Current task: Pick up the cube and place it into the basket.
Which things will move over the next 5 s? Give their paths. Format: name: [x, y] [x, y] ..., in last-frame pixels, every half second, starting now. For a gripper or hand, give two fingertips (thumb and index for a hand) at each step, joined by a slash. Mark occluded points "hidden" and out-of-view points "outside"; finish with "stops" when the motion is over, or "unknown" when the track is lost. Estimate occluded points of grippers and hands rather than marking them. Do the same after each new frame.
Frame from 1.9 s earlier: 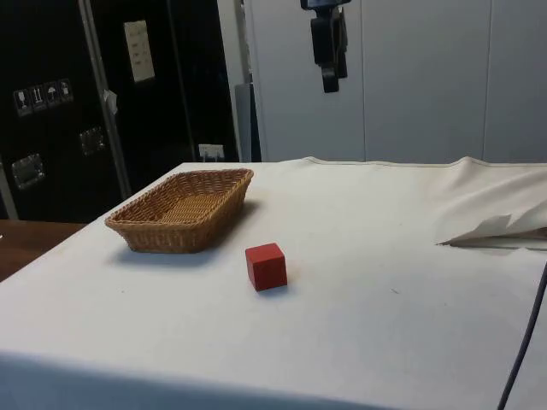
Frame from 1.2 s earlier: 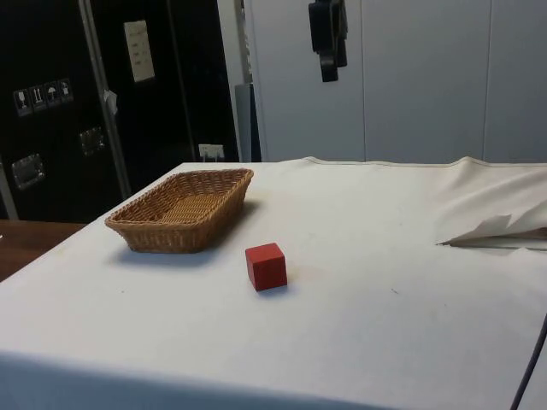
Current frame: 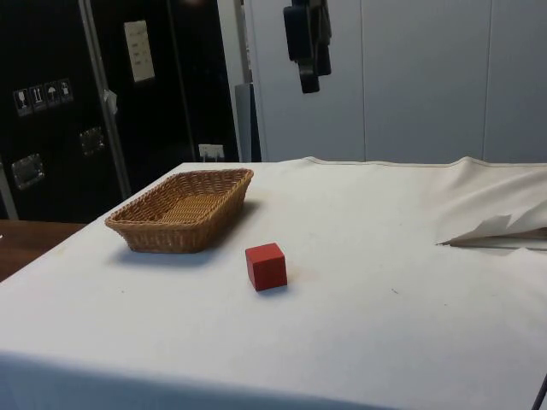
black robot gripper: [311, 91]/[324, 73] [303, 98]/[317, 79] [291, 107]/[307, 86] [275, 121]/[293, 99] [272, 129]/[296, 105] [274, 134]/[305, 110] [273, 136]/[310, 112] [271, 144]/[314, 119] [268, 167]/[314, 140] [258, 190]/[307, 162] [245, 205]/[296, 176]

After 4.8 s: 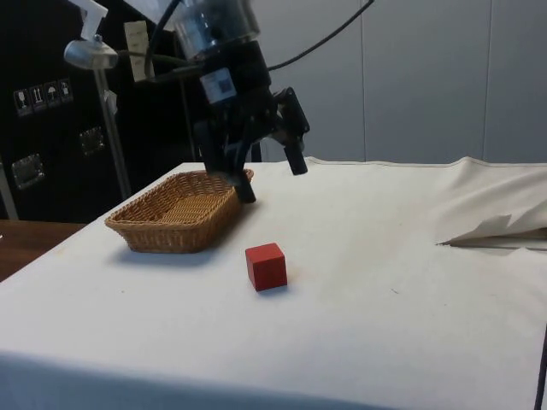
black robot gripper: [249, 201]/[300, 173] [239, 210]/[291, 181] [229, 220]/[282, 189] [225, 226]/[280, 195] [224, 236]/[280, 204] [221, 252]/[280, 221] [220, 260]/[280, 231] [223, 267]/[283, 238] [227, 273]/[286, 245] [231, 275]/[288, 248] [237, 274]/[293, 247]

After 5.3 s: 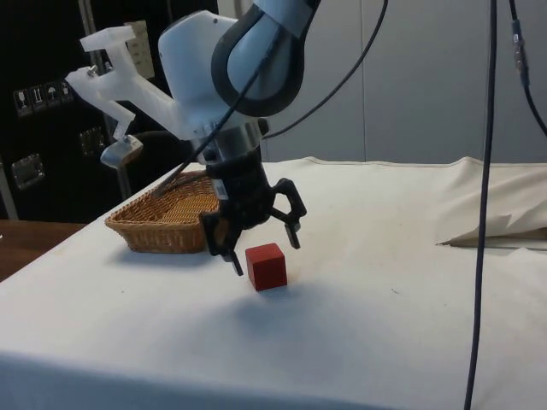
red cube: [266, 266] [266, 266] [266, 266] [266, 266] [266, 266] [267, 266] [267, 258] [268, 243] [267, 230] [259, 224] [252, 217]
black robot gripper: [241, 274]/[296, 248] [242, 278]/[297, 252] [242, 281]/[298, 256] [245, 283]/[296, 259] [248, 284]/[293, 263] [251, 284]/[289, 267] [252, 276]/[288, 261] [253, 262]/[288, 248] [251, 249]/[287, 236] [244, 242]/[279, 230] [236, 235]/[271, 223]

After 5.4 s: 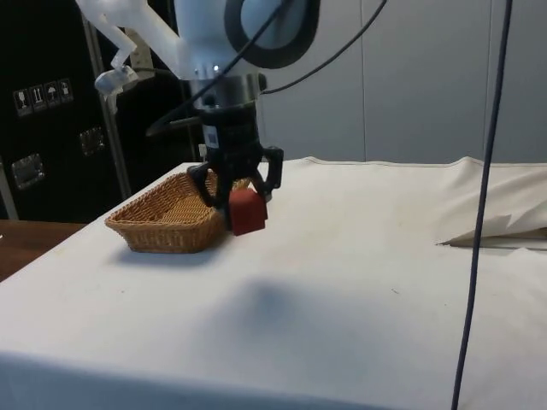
red cube: [246, 212] [233, 193] [225, 169] [214, 152] [197, 148] [186, 152] [183, 153] [181, 155] [180, 159] [181, 165] [183, 172]
black robot gripper: [230, 230]/[265, 218] [216, 209]/[252, 198] [209, 185]/[244, 175] [198, 168]/[232, 158] [181, 164]/[214, 154] [170, 169]/[203, 158] [169, 170]/[200, 159] [167, 172]/[197, 161] [167, 175]/[196, 164] [168, 181]/[196, 168] [170, 188]/[196, 173]

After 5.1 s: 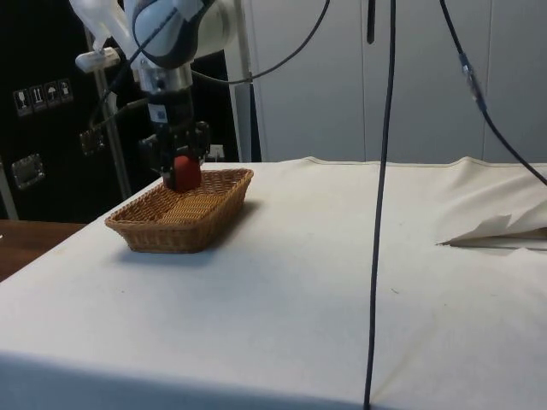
red cube: [183, 173] [185, 182] [186, 192] [186, 201] [187, 206] stops
black robot gripper: [170, 189]/[196, 173] [174, 198]/[196, 181] [179, 209]/[194, 191] [182, 218]/[193, 199] [183, 222]/[194, 203] [184, 223]/[194, 205] [181, 225]/[199, 197] [175, 220]/[201, 193] [170, 197]/[197, 178] [165, 179]/[194, 163] [160, 163]/[190, 149]

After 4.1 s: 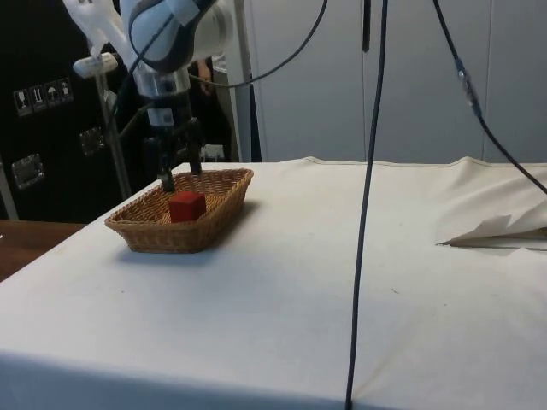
black robot gripper: [168, 191]/[197, 174] [164, 176]/[193, 160] [159, 162]/[189, 148] [160, 153]/[190, 140] [167, 141]/[197, 128] [175, 130]/[202, 118] [181, 124]/[209, 112] [190, 122]/[214, 111] [198, 126]/[222, 115] [209, 119]/[232, 107] [221, 108]/[239, 99]
human hand: [211, 90]/[209, 95] [208, 86]/[205, 91] [205, 82]/[202, 87] [205, 80]/[202, 85] [208, 81]/[205, 86] outside outside outside outside outside [212, 85]/[210, 89]

